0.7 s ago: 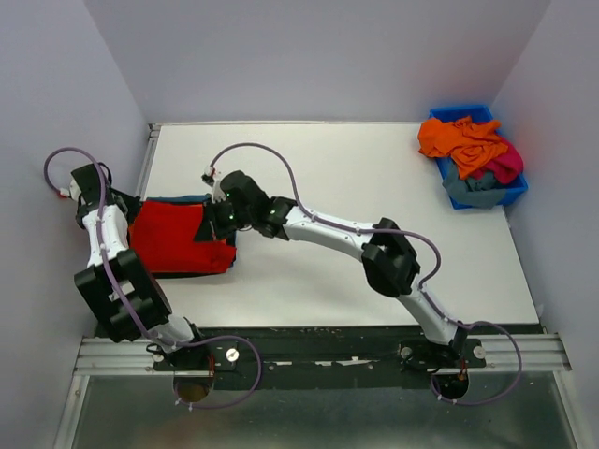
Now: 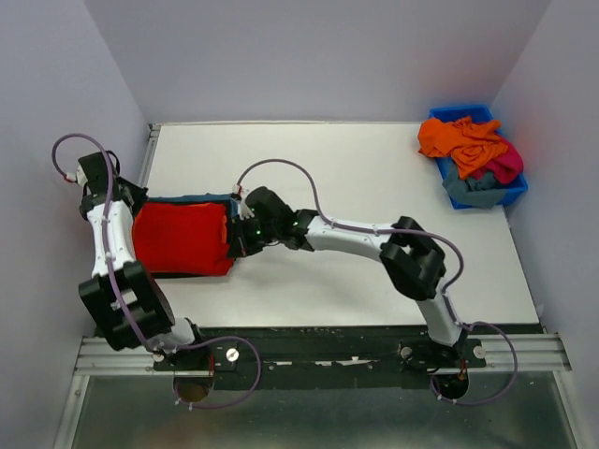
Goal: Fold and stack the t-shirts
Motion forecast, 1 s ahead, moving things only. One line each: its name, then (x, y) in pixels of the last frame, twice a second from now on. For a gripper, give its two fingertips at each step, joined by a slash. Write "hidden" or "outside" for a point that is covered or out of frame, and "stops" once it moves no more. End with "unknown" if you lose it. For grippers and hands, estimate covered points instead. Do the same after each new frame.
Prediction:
robot's left gripper: (145, 199)/(145, 199) (186, 228)/(186, 228) (259, 229)/(285, 226)
robot's right gripper: (228, 255)/(228, 255) (298, 236)/(319, 226) (356, 246)/(383, 241)

